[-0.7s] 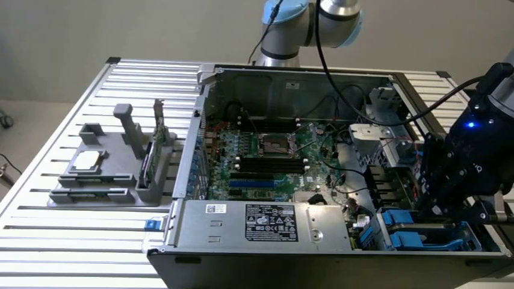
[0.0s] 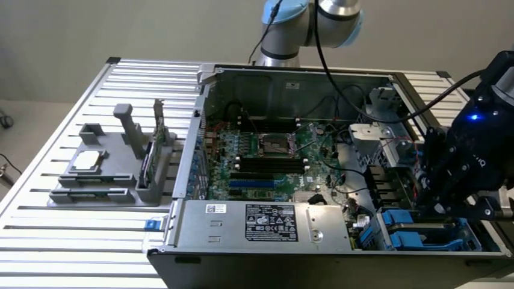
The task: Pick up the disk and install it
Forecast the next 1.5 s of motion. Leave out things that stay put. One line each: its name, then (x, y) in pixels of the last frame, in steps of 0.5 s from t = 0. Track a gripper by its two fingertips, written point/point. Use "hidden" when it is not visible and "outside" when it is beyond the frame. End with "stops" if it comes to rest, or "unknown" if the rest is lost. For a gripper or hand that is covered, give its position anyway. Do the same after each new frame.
gripper: (426, 215)/(421, 206) (414, 215)/(409, 205) (407, 214)/(403, 205) (407, 214)/(403, 205)

